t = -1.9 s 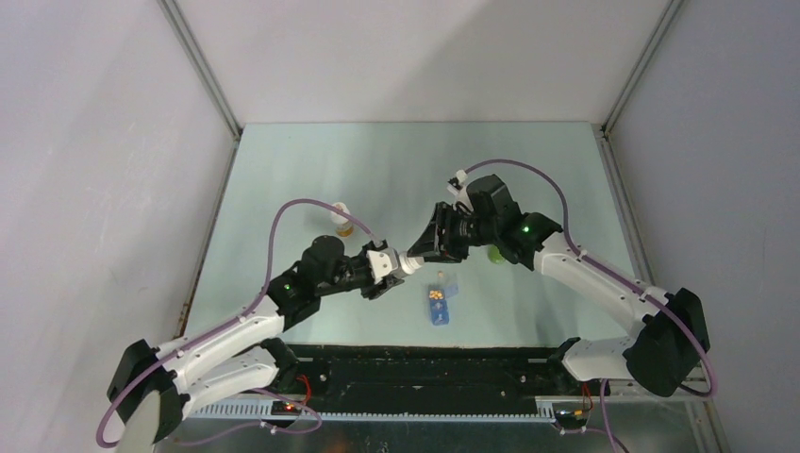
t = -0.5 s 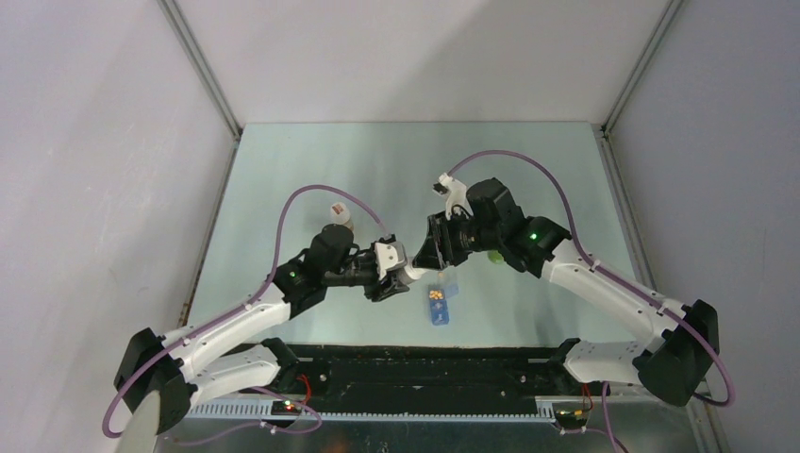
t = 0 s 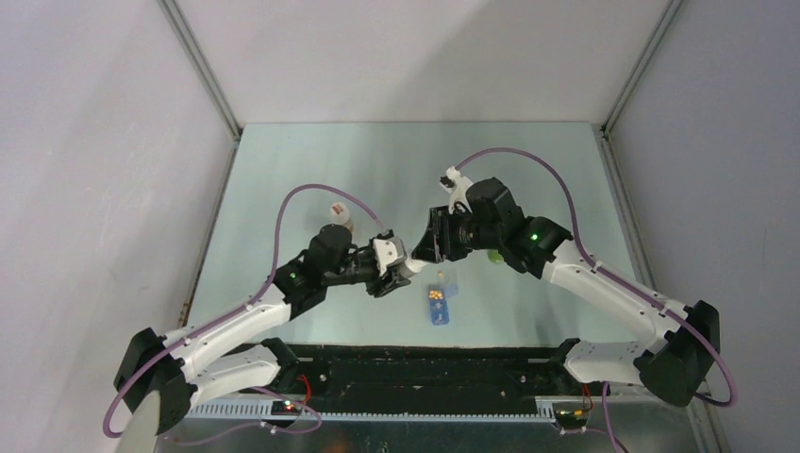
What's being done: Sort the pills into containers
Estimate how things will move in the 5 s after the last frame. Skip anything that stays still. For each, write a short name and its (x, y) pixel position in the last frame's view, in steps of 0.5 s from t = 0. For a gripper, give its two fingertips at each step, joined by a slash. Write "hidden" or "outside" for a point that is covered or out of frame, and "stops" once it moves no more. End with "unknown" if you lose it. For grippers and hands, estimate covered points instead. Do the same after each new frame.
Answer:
robot's right gripper: (413, 254)/(425, 251) (411, 247)/(429, 247) (414, 238)/(441, 238) (419, 241)/(442, 234) (417, 248)/(433, 240) (416, 251)/(426, 245) (421, 255)/(429, 244) (420, 259)/(427, 247) (417, 262)/(425, 251) (413, 256)/(425, 250) (402, 240)/(430, 242)

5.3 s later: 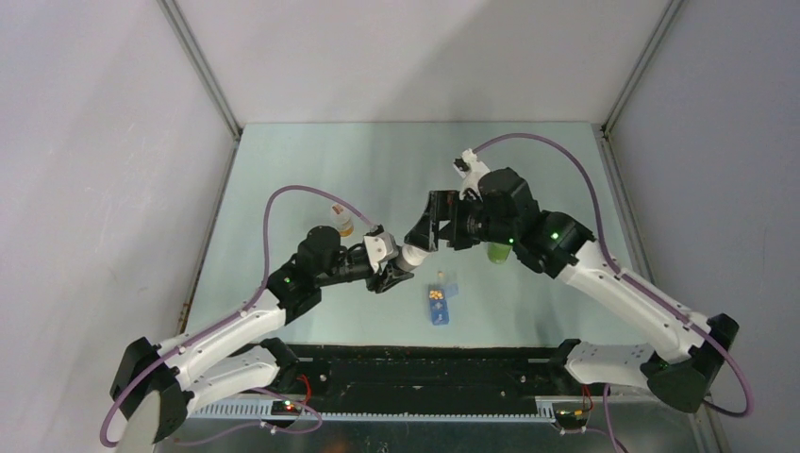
robot's left gripper: (407, 253)/(413, 272) (410, 267)/(412, 287) (412, 274)/(413, 294) (409, 265)/(412, 285) (406, 253)/(412, 272) (409, 261)/(413, 281) (410, 269)/(412, 289) (405, 259)/(409, 279) (407, 256)/(411, 276) (409, 267)/(412, 287) (409, 267)/(412, 287)
robot's right gripper: (407, 238)/(436, 234) (424, 270)/(439, 241) (422, 285)/(428, 258) (415, 267)/(423, 257) (405, 239)/(436, 239) (421, 259)/(442, 241) (420, 276)/(429, 262) (412, 261)/(423, 257) (409, 246)/(439, 237) (417, 274)/(434, 248) (416, 270)/(424, 259)

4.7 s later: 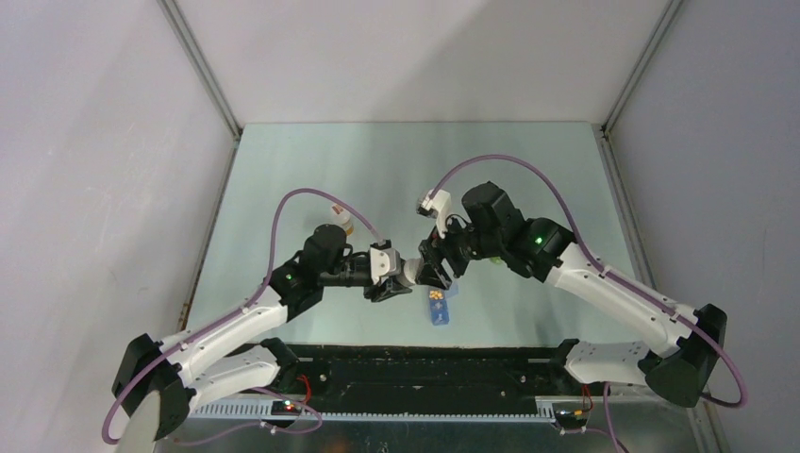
robot's left gripper: (410, 268)/(412, 288) (406, 258)/(410, 277) (405, 254)/(410, 273) (411, 267)/(413, 287) (415, 269)/(415, 290) (409, 260)/(412, 280) (407, 250)/(412, 270) (410, 262)/(413, 281) (410, 268)/(412, 288) (410, 268)/(412, 288) (404, 261)/(408, 280)
robot's right gripper: (417, 278)/(428, 257) (410, 258)/(422, 252) (415, 235)/(444, 226) (425, 284)/(439, 253) (416, 276)/(424, 254) (409, 255)/(420, 250) (410, 237)/(436, 228) (421, 266)/(436, 245) (417, 267)/(431, 244) (419, 271)/(425, 258) (407, 260)/(417, 252)

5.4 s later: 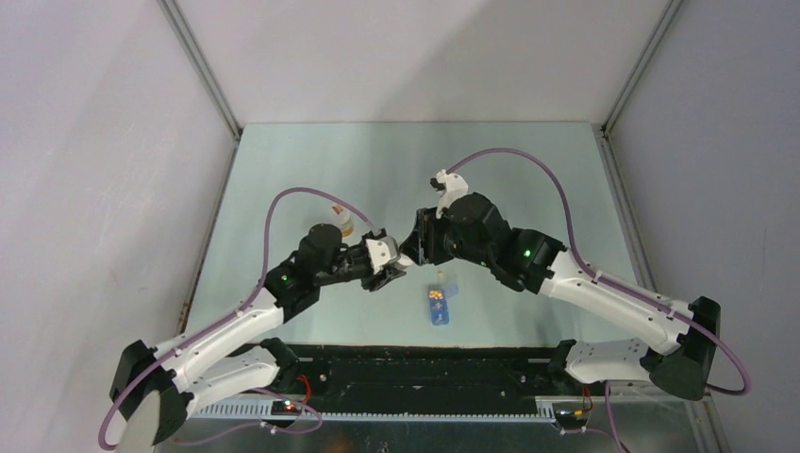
white-capped dark pill bottle: (401, 259) (401, 254) (398, 234) hidden hidden (411, 237) stops
robot's left gripper: (400, 252)/(406, 271) (398, 246)/(405, 265) (375, 226)/(398, 258) (326, 215)/(363, 226) (314, 215)/(351, 214) (324, 225)/(359, 225) (374, 256)/(399, 262) (410, 281)/(427, 282) (422, 284)/(438, 284) (430, 303)/(446, 306) (425, 304)/(438, 306)
robot's right gripper: (403, 245)/(417, 241) (392, 255)/(413, 249) (395, 234)/(412, 230) (406, 235)/(423, 232) (404, 235)/(421, 231) (400, 226)/(425, 221) (450, 248)/(468, 246) (476, 275)/(488, 275) (467, 286)/(476, 287) stops

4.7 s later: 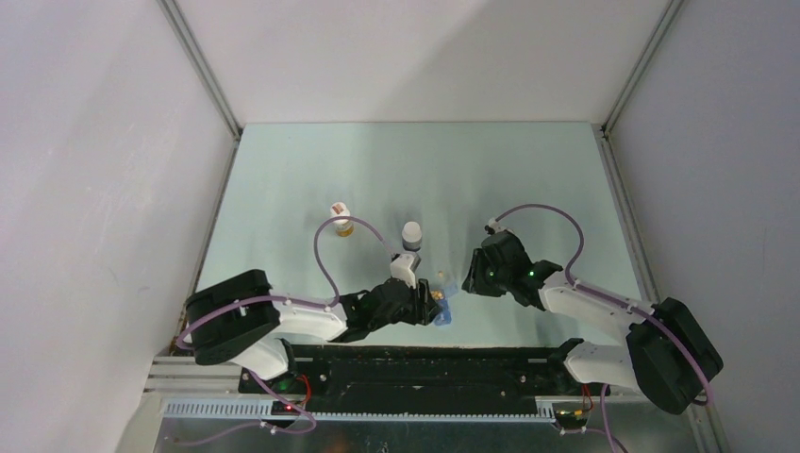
robot's left gripper: (427, 304)/(441, 307) (424, 302)/(437, 305) (424, 300)/(437, 302) (432, 299)/(438, 300) (432, 298)/(439, 299) (427, 297)/(442, 300) (425, 284)/(433, 284) (430, 293)/(431, 293) (422, 292)/(432, 291) (421, 287)/(430, 286) (428, 286)/(429, 286)
robot's right gripper: (464, 286)/(473, 287) (462, 286)/(470, 287) (460, 286)/(469, 288) (453, 286)/(460, 287) (445, 291)/(454, 292) (443, 291)/(452, 292) (443, 290)/(452, 291) stops

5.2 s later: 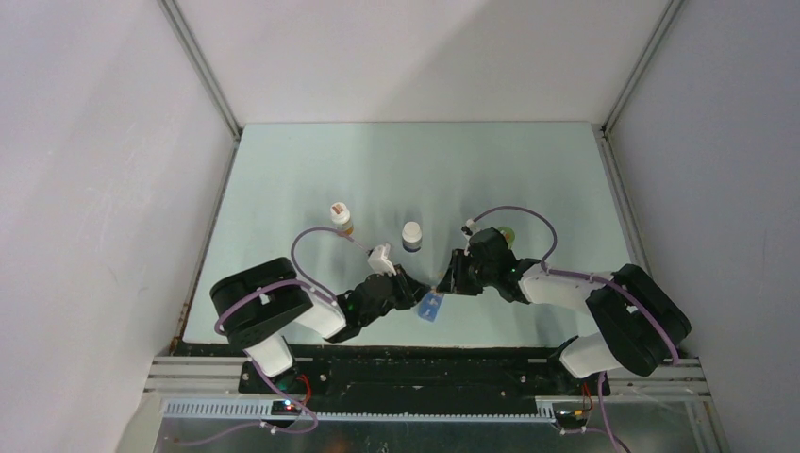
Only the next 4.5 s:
robot's left gripper: (428, 287)/(429, 287) (429, 286)/(429, 286) (429, 283)/(429, 283) (422, 285)/(429, 283) (416, 283)/(427, 282) (404, 285)/(416, 284) (396, 287)/(408, 286) (405, 295)/(417, 295) (415, 293)/(428, 294) (421, 293)/(431, 294)
robot's right gripper: (438, 289)/(445, 290) (437, 288)/(443, 290) (437, 286)/(444, 287) (435, 286)/(442, 288) (436, 286)/(446, 287) (430, 286)/(450, 287) (421, 286)/(444, 279) (426, 289)/(443, 278) (426, 286)/(439, 279) (432, 280)/(445, 275)

